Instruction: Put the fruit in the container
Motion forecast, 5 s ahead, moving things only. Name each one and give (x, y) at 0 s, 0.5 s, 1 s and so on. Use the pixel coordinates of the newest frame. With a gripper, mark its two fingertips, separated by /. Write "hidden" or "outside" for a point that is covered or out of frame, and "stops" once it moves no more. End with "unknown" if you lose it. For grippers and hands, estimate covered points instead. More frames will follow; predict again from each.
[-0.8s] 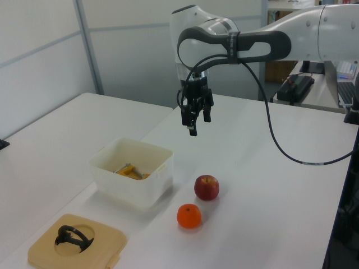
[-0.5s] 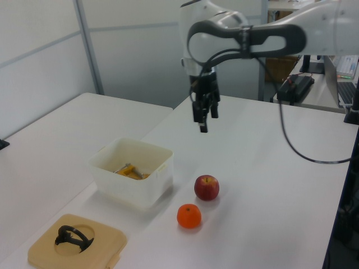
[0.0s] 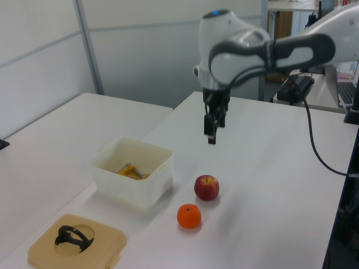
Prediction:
red apple: (206, 188) (206, 188) (206, 188) (202, 186) (181, 161) (160, 145) (151, 160) (153, 174) stops
orange: (189, 216) (189, 216) (189, 216) (189, 216) (189, 216) (189, 216) (189, 216) (189, 216) (189, 216) (189, 215) (183, 206)
gripper: (221, 128)/(212, 143) (208, 165)/(201, 182) (212, 175)/(208, 195) (209, 178)/(205, 195) (194, 151)/(186, 166) (163, 134)/(149, 145) (169, 138)/(152, 150) (204, 150)/(194, 166) (198, 189)/(194, 209) (196, 202)/(193, 224) (194, 204)/(192, 221)

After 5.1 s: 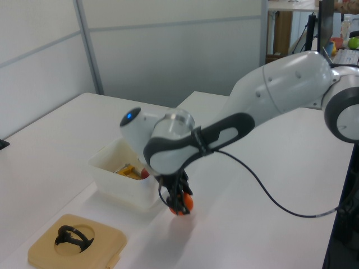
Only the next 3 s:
orange: (181, 203) (156, 159) hidden hidden hidden hidden hidden
gripper: (190, 197)/(187, 214) (166, 148)/(156, 160) (158, 143)/(144, 156) (198, 124)/(185, 138) (210, 114)/(196, 127) (208, 116)/(195, 130) (207, 117)/(194, 131)

